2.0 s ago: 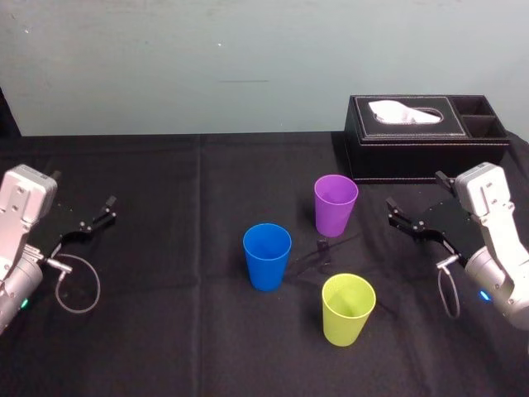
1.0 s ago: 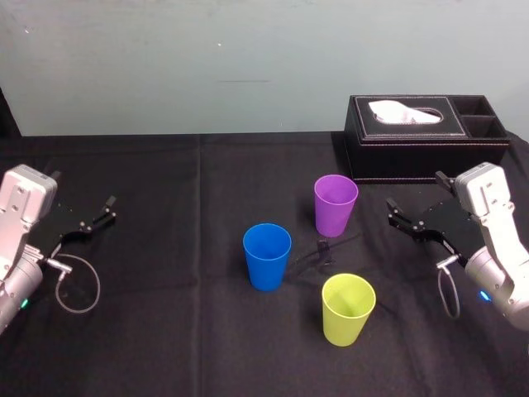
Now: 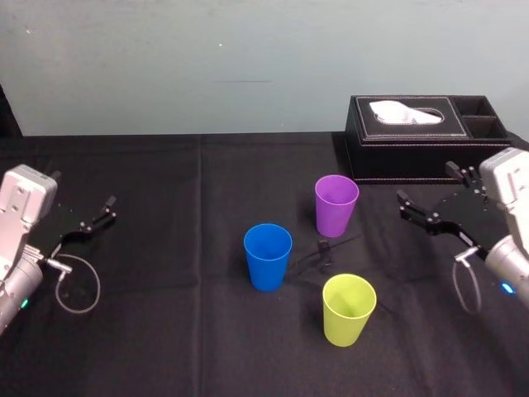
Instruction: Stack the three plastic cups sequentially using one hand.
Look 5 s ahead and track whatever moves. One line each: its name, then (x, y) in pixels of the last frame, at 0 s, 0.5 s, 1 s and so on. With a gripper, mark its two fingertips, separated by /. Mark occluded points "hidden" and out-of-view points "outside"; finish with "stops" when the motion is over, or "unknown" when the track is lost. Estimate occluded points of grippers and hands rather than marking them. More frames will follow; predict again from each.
robot's right gripper: (399, 188)/(445, 163) (411, 198)/(453, 167) (406, 235)/(439, 195) (409, 270)/(433, 223) (403, 315)/(422, 263) (384, 334)/(403, 283) (376, 337)/(395, 287) (366, 335)/(386, 287) (357, 335)/(376, 288) (348, 334)/(368, 289) (340, 328)/(360, 285)

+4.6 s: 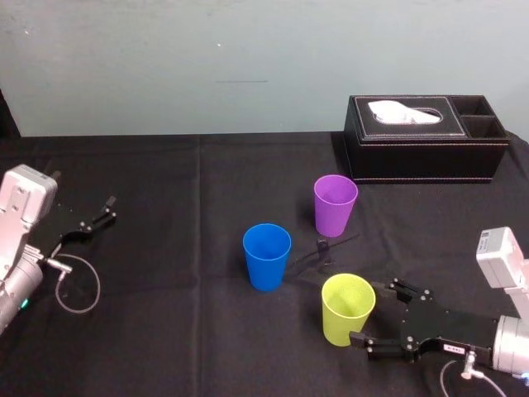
lime green plastic cup: (348, 309) (348, 309) (348, 309) (348, 309) (347, 309) (346, 309) (356, 280) (366, 228) (363, 182) (355, 169) (351, 168)
robot's right gripper: (346, 333)/(366, 288) (339, 327)/(359, 284) (328, 322)/(349, 280) (328, 321)/(348, 281) (330, 316)/(346, 285) (330, 316)/(345, 285) (337, 290)/(355, 259) (349, 229)/(372, 202) (342, 177)/(369, 156) (334, 166)/(361, 145) (332, 167)/(358, 146)

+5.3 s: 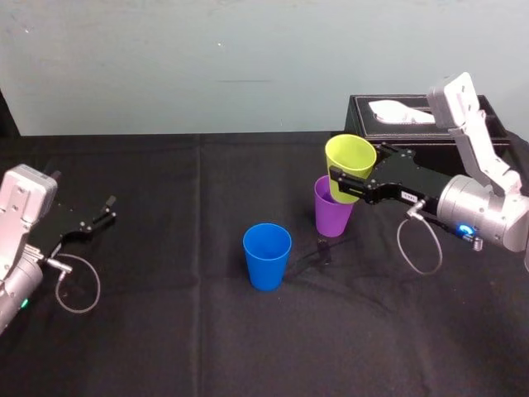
lime green plastic cup: (349, 167) (347, 167) (346, 168) (344, 170) (342, 176) (339, 186) (336, 197) stops
robot's right gripper: (329, 166)/(356, 146) (327, 168)/(353, 149) (326, 168)/(352, 148) (326, 168)/(351, 149) (323, 172)/(349, 154) (323, 172)/(350, 153) (320, 175)/(355, 150) (320, 175)/(355, 150) (328, 186)/(361, 159) (322, 240)/(349, 205) (301, 280)/(325, 242)

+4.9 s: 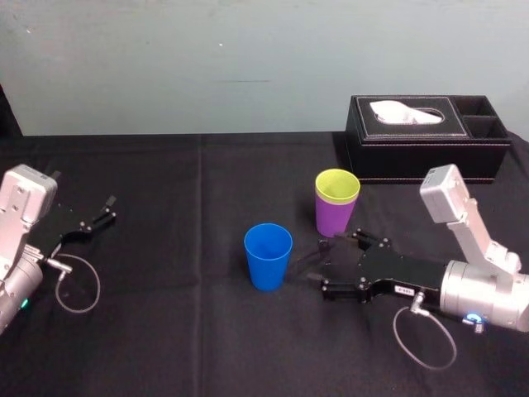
blue plastic cup: (267, 256) (267, 256) (267, 256) (267, 256) (267, 256) (267, 256) (267, 256) (266, 256) (264, 256) (264, 256) (275, 238)
robot's right gripper: (306, 274)/(330, 236) (289, 280)/(315, 244) (278, 278)/(304, 243) (269, 273)/(294, 238) (260, 271)/(285, 236) (256, 269)/(281, 234) (250, 269)/(275, 234) (249, 268)/(274, 234) (252, 263)/(271, 238) (252, 263)/(271, 238) (263, 243)/(283, 218)

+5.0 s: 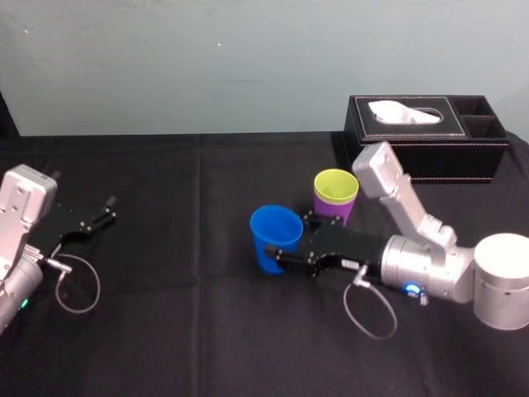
blue plastic cup: (275, 238) (303, 194) (328, 158) (343, 157) (347, 160) (344, 166) (341, 170) (338, 179) (336, 191) stops
robot's right gripper: (263, 243)/(283, 218) (287, 192)/(311, 169) (315, 157)/(341, 138) (329, 157)/(355, 140) (332, 159)/(358, 143) (327, 168)/(353, 152) (325, 172)/(351, 156) (324, 173)/(352, 155) (321, 175)/(356, 153) (321, 175)/(356, 153) (348, 167)/(386, 148)

